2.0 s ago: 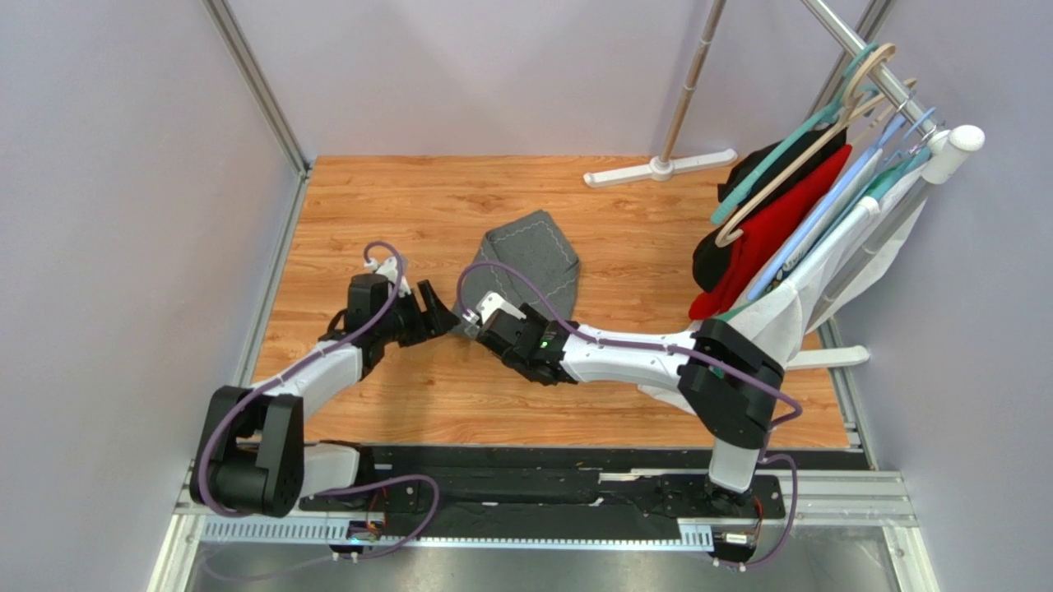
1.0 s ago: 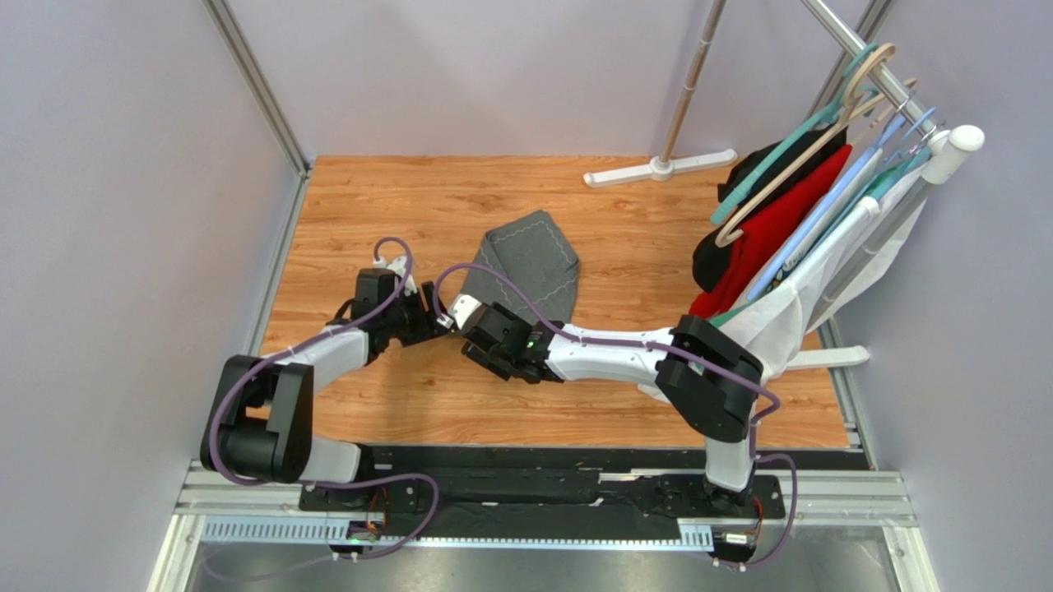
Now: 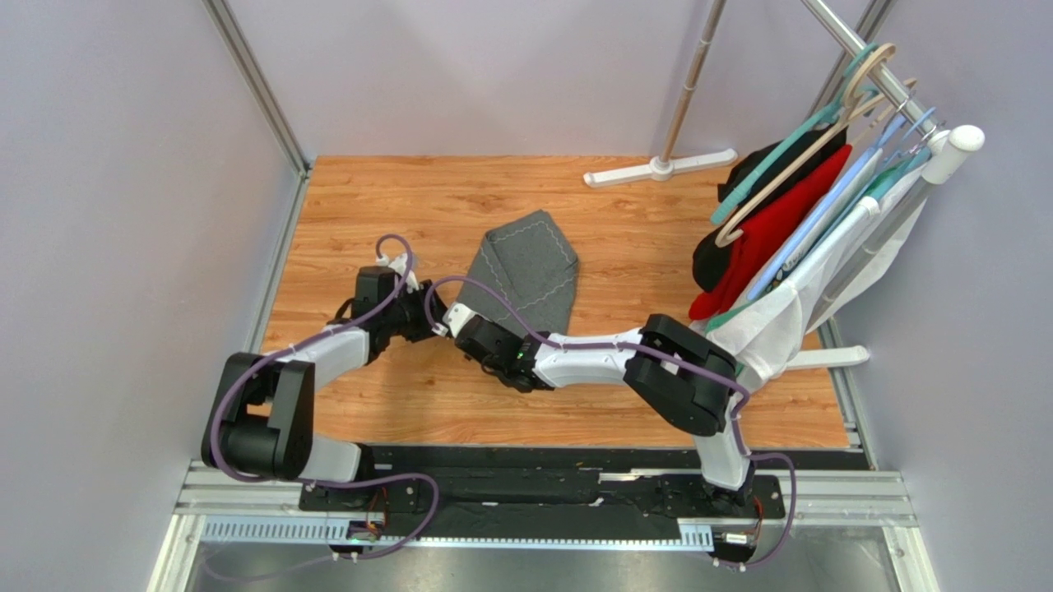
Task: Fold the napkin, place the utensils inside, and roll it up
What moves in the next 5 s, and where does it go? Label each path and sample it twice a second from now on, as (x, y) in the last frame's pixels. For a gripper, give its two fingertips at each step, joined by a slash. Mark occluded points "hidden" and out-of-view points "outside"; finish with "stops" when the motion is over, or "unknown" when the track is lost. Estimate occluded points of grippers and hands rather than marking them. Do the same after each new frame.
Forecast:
grey cloth napkin: (522, 281) (520, 282) (515, 299) (517, 299) (520, 298) (523, 298) (524, 298) (533, 309) stops
robot's left gripper: (446, 327)/(459, 322) (425, 312)/(448, 303) (414, 312)/(440, 301) (422, 315)/(446, 305) (440, 326)/(466, 325) (451, 334)/(481, 334) (467, 310)/(493, 327) (504, 325)/(522, 353) (521, 351)/(535, 382) stops
robot's right gripper: (506, 346)/(508, 344) (505, 345)/(505, 345) (501, 357)/(501, 357) (508, 348)/(508, 348) (508, 344)/(508, 344) (508, 342)/(508, 342) (507, 342)/(507, 342) (529, 364)/(529, 364) (541, 367)/(541, 367) stops

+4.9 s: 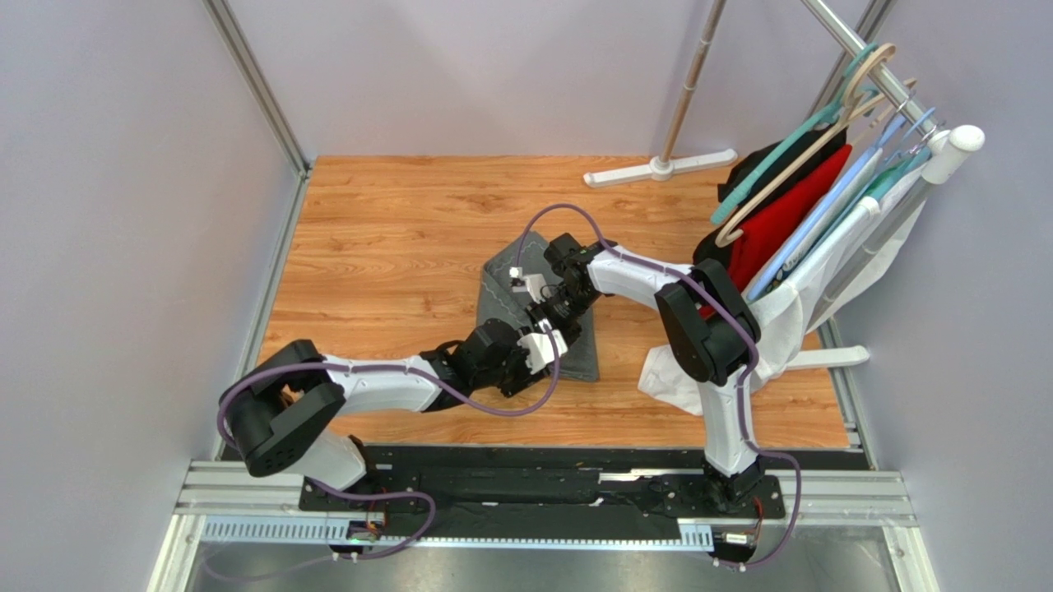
robot's left gripper: (526, 355)/(535, 375) (532, 364)/(532, 364) (530, 367)/(530, 367) (523, 367)/(523, 367) (528, 363)/(528, 363) (527, 368)/(527, 368) (525, 364)/(525, 364) (525, 365)/(525, 365) (525, 365)/(525, 365) (524, 362)/(526, 364) (507, 322)/(524, 330)
robot's right gripper: (540, 367)/(540, 367) (541, 365)/(541, 365) (543, 347)/(553, 342) (570, 335)/(584, 330) (557, 360)/(573, 346) (557, 359)/(572, 342) (549, 376)/(560, 357) (550, 371)/(558, 352) (549, 364)/(555, 352) (548, 363)/(548, 363) (545, 374)/(545, 374)

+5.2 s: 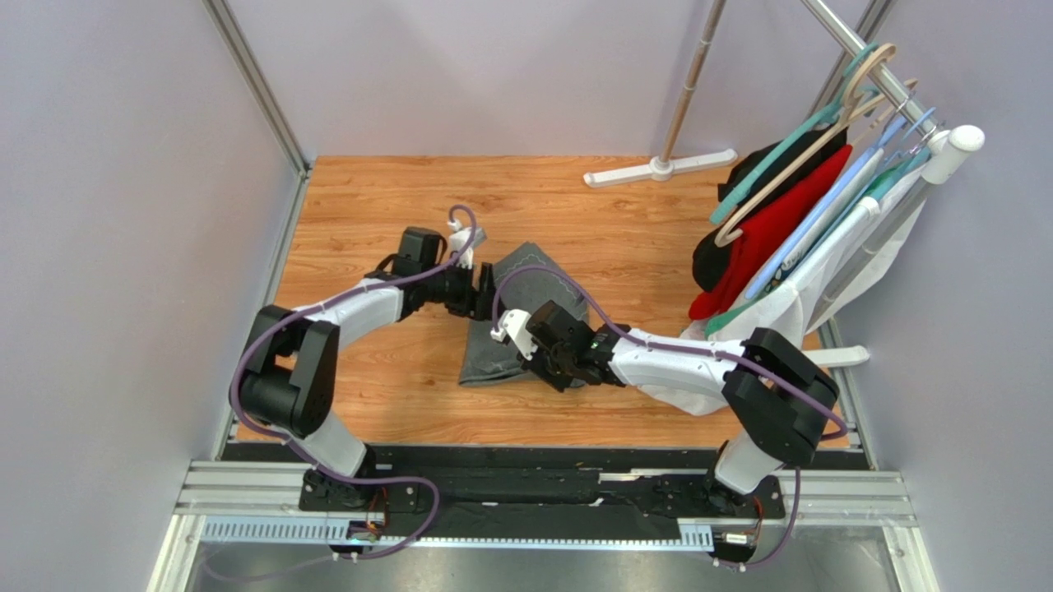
grey cloth napkin: (525, 322) (522, 319) (525, 317) (528, 316) (529, 316) (532, 316) (536, 316) (539, 316) (541, 314) stops
robot's left gripper: (489, 309)/(509, 314) (466, 291)/(490, 302) (494, 329)/(510, 345) (500, 345)/(512, 355) (507, 341)/(515, 348) (512, 362)/(517, 365) (514, 355)/(519, 358) (515, 349)/(520, 352) (519, 346)/(524, 349) stops
robot's right gripper: (544, 376)/(544, 376) (537, 371)/(537, 371) (533, 364)/(533, 364) (533, 363)/(533, 363) (534, 362)/(534, 362) (534, 362)/(534, 362) (534, 361)/(534, 361) (534, 361)/(534, 361) (545, 347)/(560, 338) (540, 355)/(555, 337) (520, 380)/(530, 361)

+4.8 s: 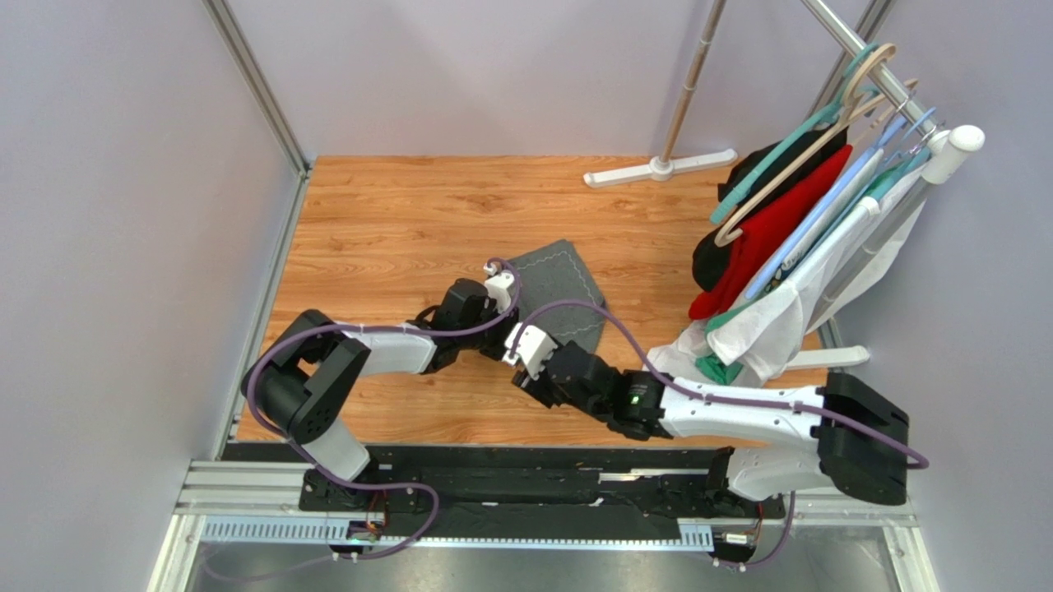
grey cloth napkin: (548, 311) (548, 311) (548, 311) (549, 311) (550, 313) (548, 319) (551, 325) (550, 330) stops
robot's left gripper: (524, 348)/(528, 349) (523, 350)/(528, 352) (525, 352)/(528, 354) (525, 351)/(528, 353) (513, 343)/(527, 349) (478, 321)/(499, 327) (466, 329)/(488, 336) (465, 348)/(487, 354) (475, 361)/(498, 365) (488, 348)/(509, 346) (496, 345)/(501, 344)
robot's right gripper: (528, 376)/(540, 357) (528, 382)/(534, 368) (539, 375)/(547, 359) (537, 366)/(539, 361) (532, 367)/(533, 366) (529, 373)/(529, 372) stops

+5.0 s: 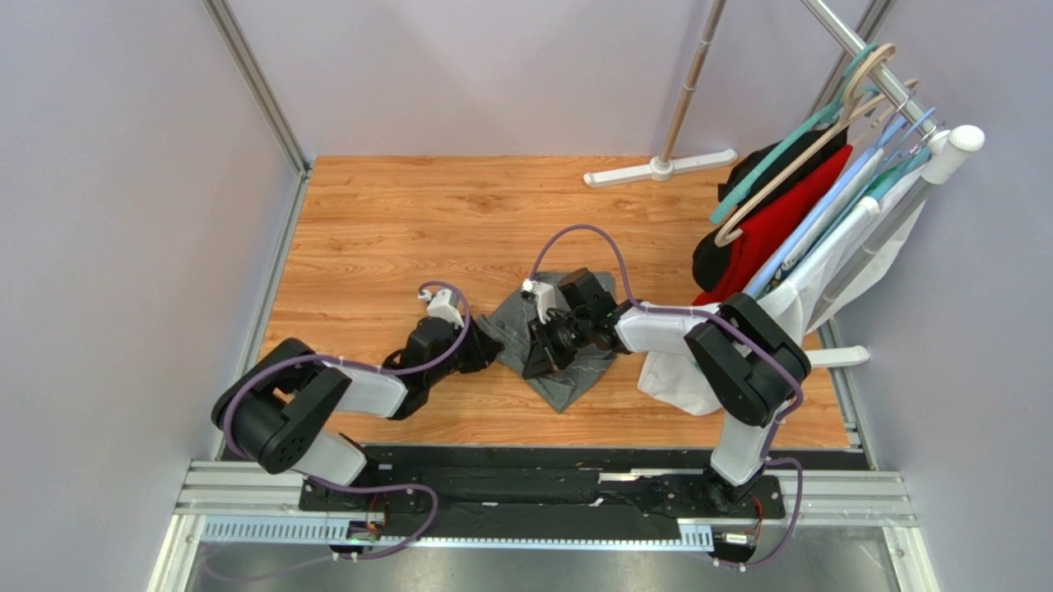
grey cloth napkin: (555, 335) (560, 342) (569, 350) (573, 353) (574, 354) (571, 351) (563, 349) (550, 357) (545, 361) (555, 353) (570, 342)
robot's left gripper: (496, 345)/(501, 344) (499, 340)/(505, 340) (506, 340)/(510, 340) (506, 342)/(509, 343) (507, 343)/(509, 343) (507, 343)/(508, 343) (486, 334)/(503, 335) (452, 336)/(480, 338) (462, 355)/(488, 360) (489, 352)/(510, 365) (519, 354)/(531, 375)
robot's right gripper: (524, 374)/(525, 374) (527, 371)/(530, 368) (525, 359)/(542, 344) (509, 380)/(526, 364) (509, 379)/(521, 370) (508, 381)/(517, 375) (513, 375)/(514, 375) (500, 388)/(501, 388) (499, 387)/(500, 387) (511, 377)/(512, 377) (530, 362)/(531, 362)

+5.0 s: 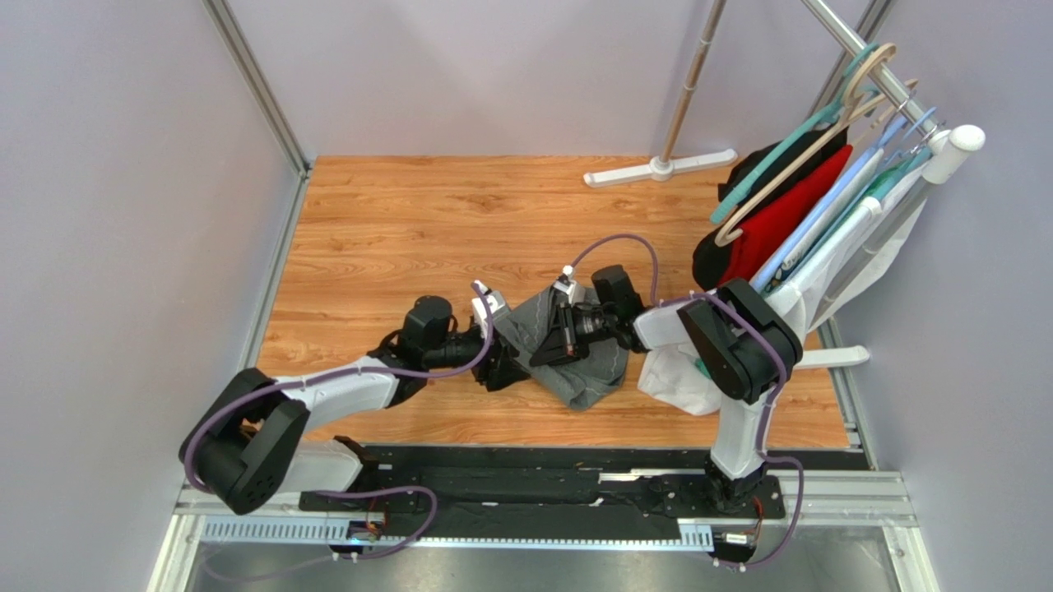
grey cloth napkin: (569, 342) (582, 346) (590, 348) (595, 349) (597, 348) (597, 346) (597, 342) stops
red hanging garment: (772, 229) (779, 220) (783, 216) (785, 213) (786, 212) (786, 213) (782, 218) (783, 217) (775, 226) (769, 231) (765, 232)
robot's left gripper: (519, 354)/(531, 375) (540, 347)/(549, 368) (545, 356)/(551, 372) (554, 366)/(559, 381) (555, 368)/(561, 391) (563, 371)/(564, 378) (571, 370)/(572, 376) (576, 373)/(577, 377) (575, 373)/(576, 376) stops
robot's right gripper: (530, 362)/(531, 362) (545, 372)/(545, 372) (551, 372)/(551, 373) (557, 375)/(557, 376) (558, 376)/(559, 376) (562, 371)/(562, 371) (570, 367)/(574, 367) (590, 342)/(600, 343) (597, 372)/(609, 371) (576, 389)/(587, 381) (567, 392)/(578, 381)

